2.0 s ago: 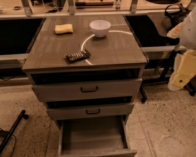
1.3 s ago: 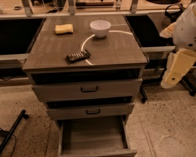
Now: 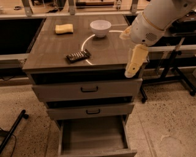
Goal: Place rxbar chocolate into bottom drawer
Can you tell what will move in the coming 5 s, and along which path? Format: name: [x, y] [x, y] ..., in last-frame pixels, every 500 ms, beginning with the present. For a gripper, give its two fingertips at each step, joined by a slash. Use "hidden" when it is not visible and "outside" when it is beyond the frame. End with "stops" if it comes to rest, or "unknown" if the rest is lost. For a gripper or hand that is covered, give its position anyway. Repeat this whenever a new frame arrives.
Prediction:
robot gripper with yellow fingers: [128, 76]/[121, 37] [114, 68]/[106, 33] [104, 65]/[96, 33] [96, 65]/[88, 34] [88, 65]/[79, 36] [85, 67]/[78, 39] [83, 68]/[77, 42] [81, 71]/[75, 46] [81, 72]/[75, 49] [79, 68]/[75, 51] [78, 66]/[74, 54]

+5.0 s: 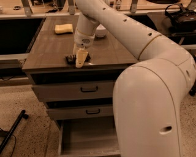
black rxbar chocolate bar: [78, 59] [78, 60] [80, 61] [82, 62] [82, 66] [83, 69] [83, 72] [85, 80] [90, 93] [91, 101] [93, 109]
robot gripper with yellow fingers: [78, 66]/[74, 54] [79, 66]/[75, 56] [81, 66]/[77, 56] [83, 67]/[79, 57] [82, 71]/[80, 60] [82, 75]/[81, 63] [82, 78]/[81, 65] [84, 86]/[84, 73] [89, 98]/[89, 86] [91, 107]/[90, 94] [92, 115]/[91, 103]

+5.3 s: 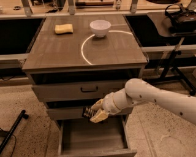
black rxbar chocolate bar: [93, 115] [92, 124] [90, 130] [89, 134] [88, 136] [88, 137] [87, 139] [86, 139] [85, 139] [84, 139] [85, 142]
robot gripper with yellow fingers: [92, 121]/[92, 108] [91, 129]/[91, 117] [89, 135]/[89, 124] [87, 139]/[88, 128] [87, 141]/[88, 130] [86, 142]/[88, 132] [86, 143]/[87, 133] [85, 144]/[86, 134] [84, 144]/[86, 135] [83, 143]/[85, 134] [79, 148]/[87, 130]

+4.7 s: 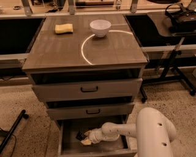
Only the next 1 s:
robot gripper with yellow fingers: [82, 143]/[85, 134] [81, 147]/[89, 129] [86, 147]/[96, 126]

